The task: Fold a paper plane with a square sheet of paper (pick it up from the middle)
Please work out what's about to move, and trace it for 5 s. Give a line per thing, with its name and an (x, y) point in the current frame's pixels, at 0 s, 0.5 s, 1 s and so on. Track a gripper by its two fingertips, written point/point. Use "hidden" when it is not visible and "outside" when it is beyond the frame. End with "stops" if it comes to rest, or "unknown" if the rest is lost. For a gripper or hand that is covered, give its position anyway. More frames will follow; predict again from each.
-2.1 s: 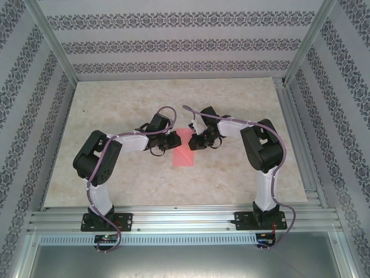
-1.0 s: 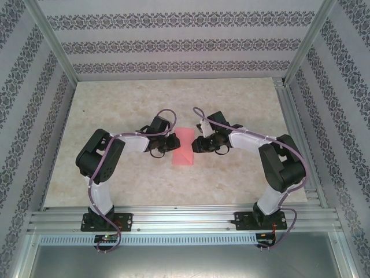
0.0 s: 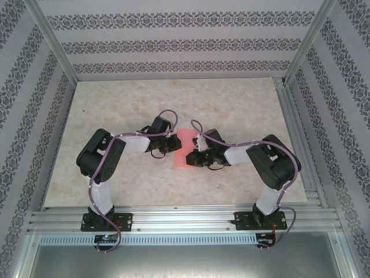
robot's left gripper: (179, 147)/(180, 147) (179, 147)/(182, 146) (184, 143)/(186, 142) (182, 150)/(184, 150) (181, 150)/(183, 149) (179, 148)/(181, 147) (177, 145)/(179, 144) (173, 136)/(176, 134) (180, 140)/(183, 138) (182, 150)/(184, 149) (181, 152)/(182, 151)
robot's right gripper: (185, 163)/(185, 163) (188, 166)/(188, 166) (188, 166)/(188, 166) (188, 166)/(188, 166) (188, 166)/(188, 166) (188, 166)/(188, 166) (188, 166)/(188, 166) (187, 151)/(194, 152) (190, 154)/(198, 156) (189, 154)/(195, 156) (187, 153)/(192, 155)

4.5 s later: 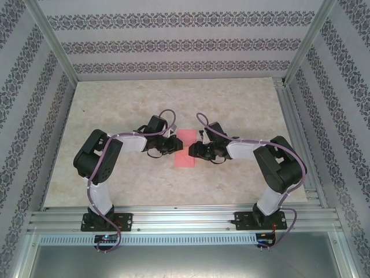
pink sheet of paper: (185, 148) (184, 148) (183, 147) (183, 147) (180, 148) (177, 148) (175, 148) (179, 150) (181, 151) (182, 153) (182, 154)
robot's left gripper: (182, 150)/(184, 149) (181, 152)/(182, 151) (180, 152)/(182, 151) (180, 149)/(182, 148) (166, 134)/(170, 132) (137, 134)/(140, 131) (127, 135)/(130, 131) (165, 151)/(169, 149) (177, 150)/(181, 148) (178, 150)/(181, 149) (177, 153)/(180, 152)
robot's right gripper: (189, 154)/(195, 156) (187, 153)/(192, 155) (188, 152)/(191, 153) (191, 153)/(191, 153) (202, 142)/(202, 142) (195, 152)/(195, 152) (168, 167)/(178, 159) (197, 155)/(210, 156) (191, 156)/(195, 156) (190, 160)/(195, 160) (185, 151)/(188, 151)

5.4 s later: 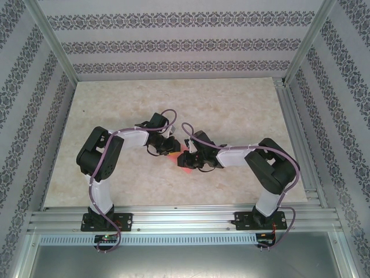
robot's left gripper: (177, 153)/(180, 152) (177, 152)/(181, 151) (178, 150)/(181, 149) (178, 148)/(183, 146) (179, 154)/(184, 152) (179, 155)/(184, 153) (178, 155)/(186, 151) (180, 153)/(189, 148) (180, 154)/(188, 149) (182, 153)/(190, 146) (182, 154)/(191, 147)
robot's right gripper: (177, 164)/(179, 165) (180, 166)/(182, 166) (179, 166)/(182, 166) (193, 158)/(200, 160) (193, 161)/(200, 165) (189, 158)/(195, 162) (188, 156)/(195, 160) (188, 155)/(195, 159) (188, 154)/(194, 157) (188, 156)/(190, 158) (188, 161)/(193, 162)

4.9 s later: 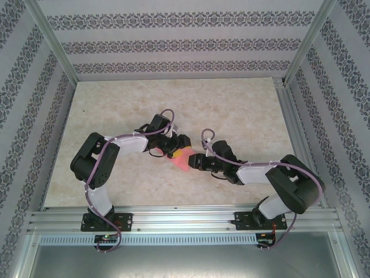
robot's left gripper: (182, 154)/(191, 147) (183, 154)/(191, 148) (183, 156)/(192, 148) (183, 156)/(192, 148) (178, 153)/(188, 145) (175, 154)/(185, 145) (179, 155)/(186, 147) (182, 152)/(187, 148) (183, 153)/(185, 151) (184, 151)/(185, 151) (181, 149)/(181, 149)
robot's right gripper: (187, 161)/(191, 161) (186, 156)/(192, 157) (189, 155)/(192, 157) (188, 159)/(190, 160) (188, 161)/(188, 161) (188, 165)/(188, 165) (189, 163)/(189, 163) (187, 162)/(187, 162) (186, 162)/(186, 162) (185, 162)/(192, 158) (203, 155)/(210, 155)

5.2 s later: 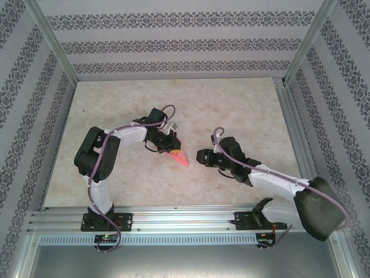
pink sheet of paper: (175, 152) (171, 150) (170, 149) (168, 148) (167, 147) (166, 147) (165, 146) stops
robot's left gripper: (181, 151)/(181, 150) (174, 148)/(175, 147) (173, 149)/(173, 149) (170, 151)/(170, 151) (168, 148)/(170, 148) (171, 145)/(172, 145) (172, 145)/(172, 145) (171, 145)/(171, 145) stops
robot's right gripper: (196, 156)/(200, 156) (182, 156)/(184, 157) (177, 155)/(178, 156) (175, 156)/(177, 157) (174, 157)/(175, 158) (174, 157)/(176, 158) (174, 152)/(175, 153) (174, 153)/(175, 154) (176, 157)/(177, 158) (173, 154)/(175, 154) (172, 156)/(174, 157)

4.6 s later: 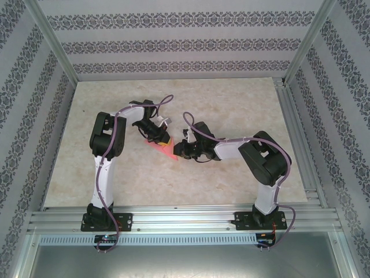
robot's right gripper: (172, 153)/(174, 154) (172, 156)/(174, 157) (172, 156)/(173, 157) (169, 154)/(171, 155) (171, 160)/(172, 160) (168, 153)/(170, 154) (171, 157)/(172, 158) (171, 151)/(172, 151) (169, 149)/(170, 149) (170, 143)/(171, 144) (169, 142)/(170, 143)

